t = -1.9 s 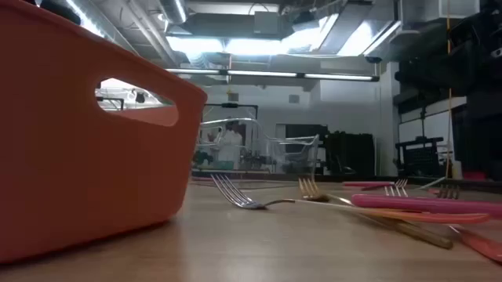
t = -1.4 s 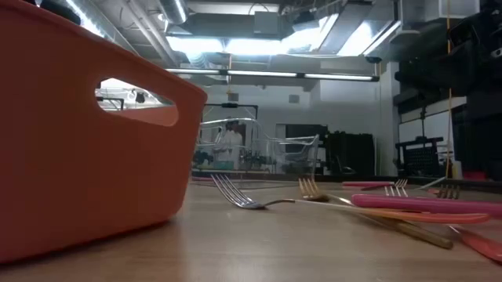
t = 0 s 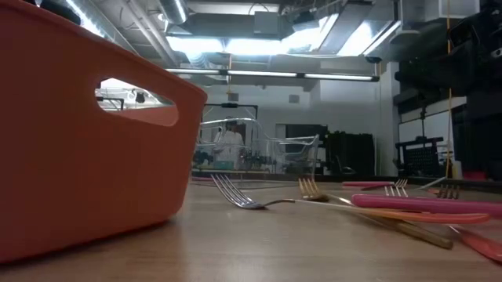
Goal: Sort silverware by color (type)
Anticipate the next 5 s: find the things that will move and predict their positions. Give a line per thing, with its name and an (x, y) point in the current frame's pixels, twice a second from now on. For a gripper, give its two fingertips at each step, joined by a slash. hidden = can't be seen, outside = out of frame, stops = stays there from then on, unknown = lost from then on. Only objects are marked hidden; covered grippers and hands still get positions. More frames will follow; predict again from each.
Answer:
robot's right gripper: (404, 75)/(395, 80) (404, 74)/(395, 80) (403, 72)/(395, 81) (403, 69)/(393, 82) (406, 61)/(390, 84) (407, 50)/(390, 74) (405, 36)/(389, 60) (391, 25)/(384, 44) (369, 67)/(378, 72) (364, 117)/(375, 119) (374, 162)/(385, 159)

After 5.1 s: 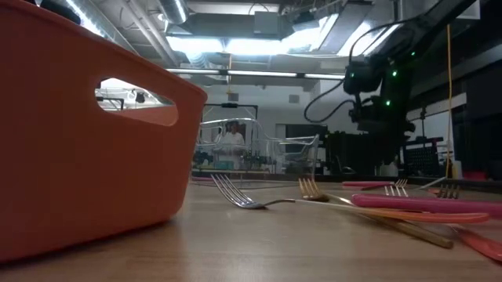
pink-handled fork: (391, 185) (391, 185) (391, 185) (391, 185) (391, 185) (391, 185) (392, 185) (393, 185) (385, 177) (360, 156) (330, 122)
robot's right gripper: (377, 168)/(387, 165) (389, 185)/(396, 179) (390, 188)/(396, 183) (391, 189)/(395, 186) (391, 189)/(394, 186) (395, 195)/(399, 193) (395, 195)/(398, 194) (396, 195)/(397, 195) (382, 180)/(382, 180) (368, 158)/(369, 158) (338, 117)/(338, 117)

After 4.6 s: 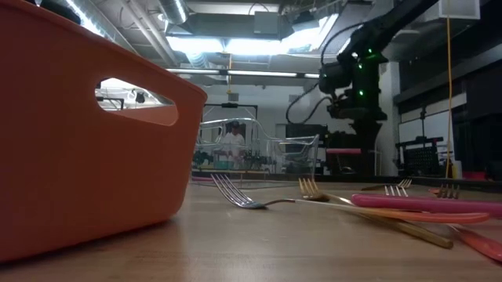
pink-handled fork: (355, 151) (324, 115) (293, 87) (259, 93) (258, 136) (256, 149) (254, 162) (253, 175) (252, 179) (256, 179) (258, 179)
robot's right gripper: (365, 151)/(365, 151) (332, 110)/(332, 110) (290, 85)/(290, 85) (262, 98)/(262, 98) (258, 139)/(258, 139) (261, 166)/(260, 166) (258, 174)/(257, 173) (258, 175)/(256, 173) (258, 175)/(254, 173) (264, 160)/(260, 158) (286, 94)/(283, 92)

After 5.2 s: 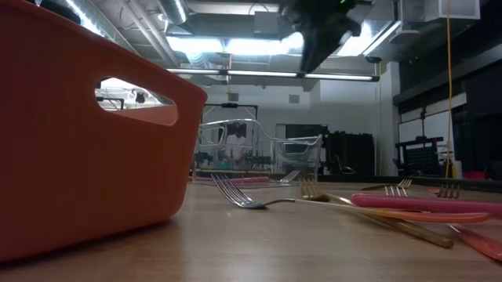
robot's right gripper: (309, 71)/(305, 70) (356, 44)/(352, 46) (378, 67)/(373, 67) (376, 117)/(372, 116) (381, 153)/(377, 152) (390, 173)/(386, 171) (395, 183)/(390, 181) (393, 193)/(387, 190) (396, 197)/(393, 195) (397, 197)/(396, 197) (392, 192)/(392, 192)

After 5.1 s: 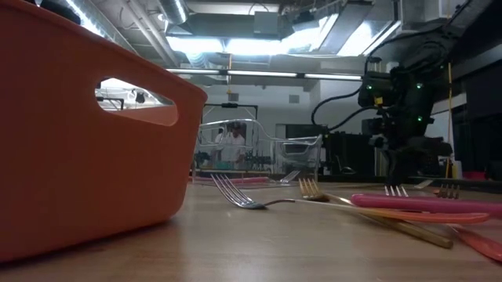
gold fork: (385, 185) (390, 182) (390, 169) (382, 153) (361, 129) (325, 97) (309, 83) (307, 81) (301, 74) (296, 68) (295, 69)
robot's left gripper: (134, 75)/(134, 75) (134, 75)/(134, 75) (134, 75)/(134, 75) (134, 70)/(134, 70) (133, 48)/(133, 48) (135, 36)/(135, 36) (160, 26)/(160, 26) outside (222, 16)/(223, 3) (261, 39)/(262, 25) (282, 64)/(285, 48)
robot's right gripper: (391, 188)/(391, 188) (398, 183)/(398, 183) (397, 169)/(397, 169) (391, 154)/(391, 154) (374, 135)/(374, 135) (328, 100)/(328, 100) (315, 90)/(315, 90) (315, 90)/(315, 90) (308, 83)/(308, 83) (300, 76)/(300, 76) (300, 78)/(300, 78)

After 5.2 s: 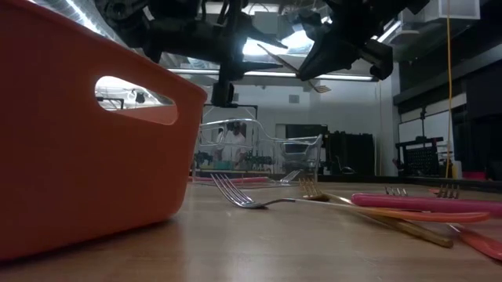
gold fork: (295, 70) (295, 70) (295, 70) (295, 70) (295, 71) (295, 71) (294, 68) (293, 64) (292, 59) (225, 54) (142, 48)
robot's left gripper: (283, 70)/(286, 54) (282, 70)/(285, 54) (281, 70)/(285, 54) (278, 76)/(283, 60) (280, 71)/(282, 64) (281, 69)/(281, 67) (281, 70)/(281, 68) (281, 70)/(281, 68) (280, 67)/(281, 65) outside outside
robot's right gripper: (300, 78)/(300, 78) (299, 79)/(299, 79) (299, 79)/(299, 79) (299, 79)/(299, 79) (299, 79)/(299, 79) (300, 79)/(300, 79) (301, 80)/(298, 78) (304, 80)/(296, 74) (324, 41)/(318, 37) (352, 39)/(346, 36) (353, 41)/(347, 38)

